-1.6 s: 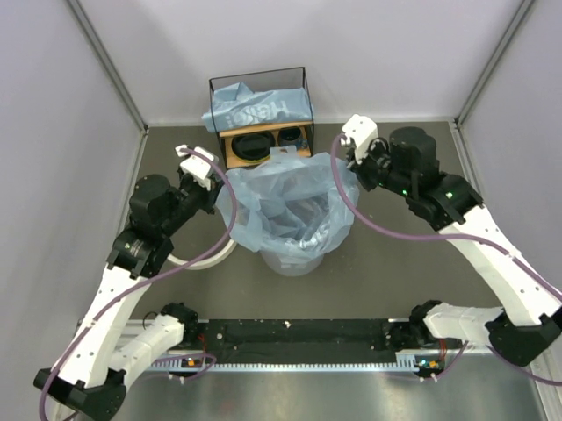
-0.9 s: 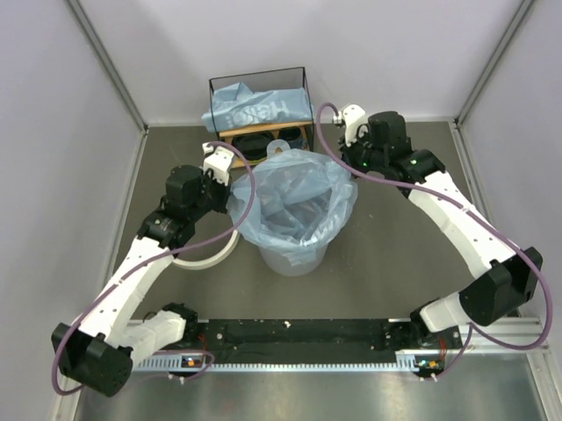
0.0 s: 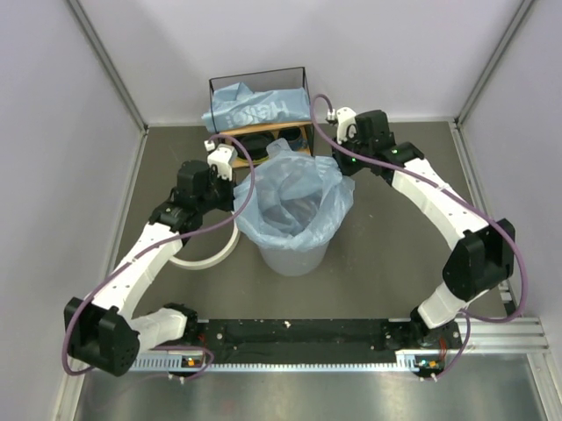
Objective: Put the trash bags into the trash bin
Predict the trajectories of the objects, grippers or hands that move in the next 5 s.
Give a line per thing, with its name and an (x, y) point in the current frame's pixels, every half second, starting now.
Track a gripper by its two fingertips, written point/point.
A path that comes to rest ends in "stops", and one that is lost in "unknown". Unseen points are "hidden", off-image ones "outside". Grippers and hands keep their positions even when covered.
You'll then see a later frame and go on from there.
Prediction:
robot's left gripper: (241, 193)/(241, 193) (237, 202)/(241, 203) (194, 189)/(214, 198) (201, 188)/(221, 199) (223, 203)/(237, 216) (228, 217)/(233, 222) (229, 233)/(229, 233) (232, 240)/(232, 240) stops
robot's right gripper: (332, 167)/(332, 167) (341, 177)/(341, 177) (373, 179)/(395, 166) (347, 159)/(364, 150) (336, 167)/(343, 166) (349, 185)/(349, 185) (369, 226)/(369, 226) (364, 214)/(377, 208) (345, 192)/(362, 187) (365, 205)/(365, 205) (362, 233)/(362, 233)

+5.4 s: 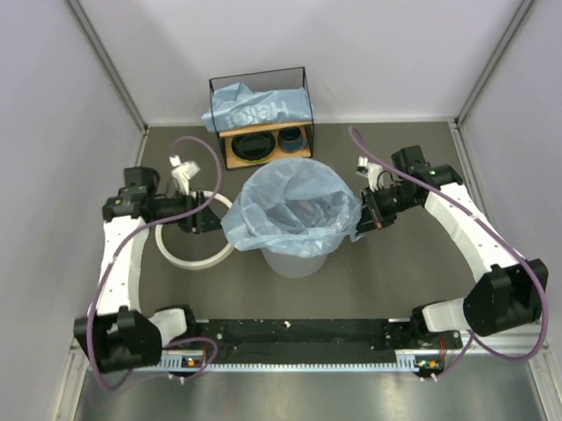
robot's left gripper: (220, 223)/(228, 226) (217, 220)/(222, 218) (239, 226)/(239, 226) (236, 236)/(236, 236) (216, 226)/(225, 223) (187, 190)/(209, 210) (233, 191)/(235, 216) (244, 197)/(244, 197) (241, 235)/(241, 235) (221, 182)/(222, 212) (251, 202)/(249, 217)
robot's right gripper: (356, 233)/(356, 233) (353, 238)/(353, 238) (352, 245)/(352, 245) (352, 248)/(352, 248) (358, 244)/(372, 245) (376, 222)/(392, 203) (357, 234)/(359, 204) (345, 212)/(345, 211) (345, 225)/(345, 225) (344, 217)/(344, 217) (342, 206)/(342, 206)

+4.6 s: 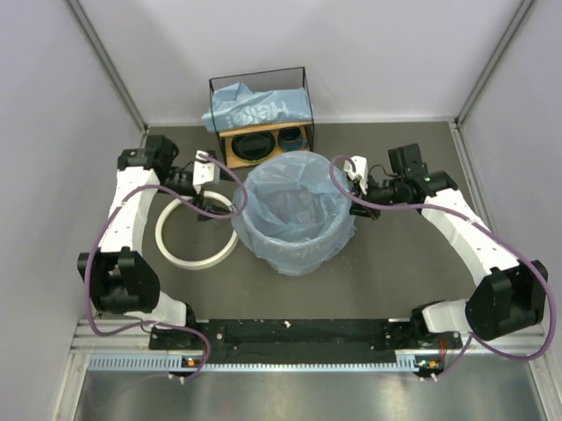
open blue trash bag: (294, 213) (294, 217) (295, 221) (295, 224) stops
robot's left gripper: (235, 181)/(234, 212) (250, 212)/(250, 212) (248, 226)/(248, 226) (244, 229)/(243, 235) (237, 206)/(239, 235) (246, 221)/(246, 221) (247, 222)/(247, 222) (210, 196)/(221, 214) (203, 200)/(218, 215) (203, 199)/(218, 212) (203, 198)/(217, 209)
robot's right gripper: (344, 212)/(344, 212) (342, 206)/(342, 206) (344, 217)/(344, 217) (344, 231)/(345, 228) (352, 220)/(357, 196) (343, 221)/(345, 201) (342, 216)/(342, 216) (365, 217)/(371, 198) (311, 211)/(310, 182) (297, 241)/(296, 230) (301, 241)/(301, 239)

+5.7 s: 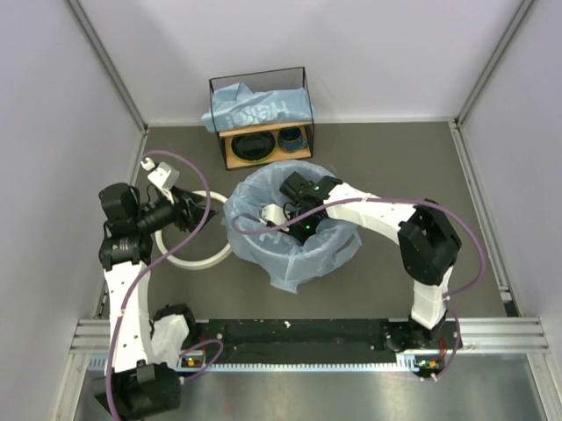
open blue trash bag: (292, 224) (290, 222) (290, 223) (290, 224) (302, 228) (320, 229) (328, 222) stops
translucent white trash bin: (292, 220) (290, 219) (291, 220) (291, 220) (302, 225) (320, 227) (328, 221) stops
robot's left gripper: (204, 197)/(218, 208) (206, 190)/(219, 201) (209, 188)/(221, 200) (209, 189)/(221, 202) (208, 192)/(221, 205) (213, 191)/(225, 203) (200, 166)/(223, 177) (207, 166)/(227, 181) (207, 172)/(227, 189) (206, 181)/(227, 195) (207, 181)/(227, 195)
robot's right gripper: (303, 249)/(303, 248) (299, 236)/(299, 235) (297, 207)/(299, 196) (297, 174)/(308, 148) (306, 186)/(307, 186) (351, 181)/(351, 181) (352, 188)/(371, 168) (325, 197)/(336, 177) (317, 220)/(320, 214) (325, 239)/(325, 239) (325, 252)/(325, 252)

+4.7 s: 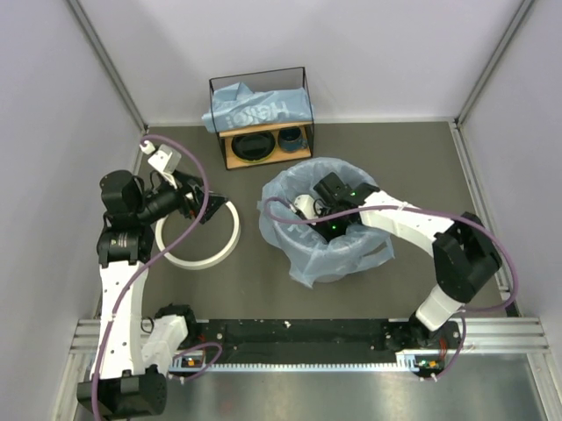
translucent white trash bin: (327, 222) (326, 223) (326, 223) (328, 223) (328, 224) (328, 224) (328, 224) (328, 225) (324, 233) (317, 233) (315, 229)
robot's left gripper: (207, 181)/(227, 195) (207, 181)/(228, 196) (233, 184)/(249, 196) (273, 193)/(281, 197) (269, 203)/(280, 205) (245, 164)/(257, 172) (276, 179)/(286, 188) (286, 187)/(288, 188) (290, 187)/(290, 187) (286, 185)/(286, 185) (277, 183)/(277, 183)
robot's right gripper: (325, 246)/(325, 246) (330, 259)/(330, 259) (331, 260)/(331, 260) (332, 259)/(332, 259) (331, 253)/(331, 253) (332, 254)/(332, 254) (332, 254)/(332, 254) (330, 249)/(330, 249) (319, 231)/(319, 231) (311, 211)/(312, 210) (318, 170)/(329, 156)

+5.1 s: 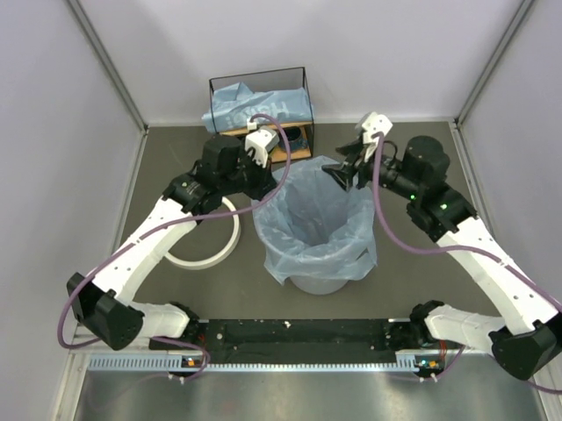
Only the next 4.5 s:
open blue trash bag: (315, 221) (307, 219) (305, 217) (305, 218) (309, 215) (309, 214) (309, 214) (309, 213) stops
translucent white trash bin: (315, 228) (307, 224) (305, 220) (304, 220) stops
robot's left gripper: (276, 184)/(276, 184) (264, 182)/(264, 182) (246, 161)/(264, 177) (336, 209)/(333, 231) (335, 239)/(334, 240) (334, 220)/(331, 239) (307, 209)/(304, 236) (325, 248)/(321, 269) (316, 269)/(316, 269) (300, 263)/(297, 281)
robot's right gripper: (323, 165)/(335, 150) (337, 175)/(354, 157) (337, 174)/(354, 158) (332, 182)/(348, 172) (329, 186)/(342, 178) (327, 182)/(341, 172) (357, 192)/(375, 185) (360, 234)/(370, 234) (363, 239)/(365, 239) (366, 231)/(378, 222)

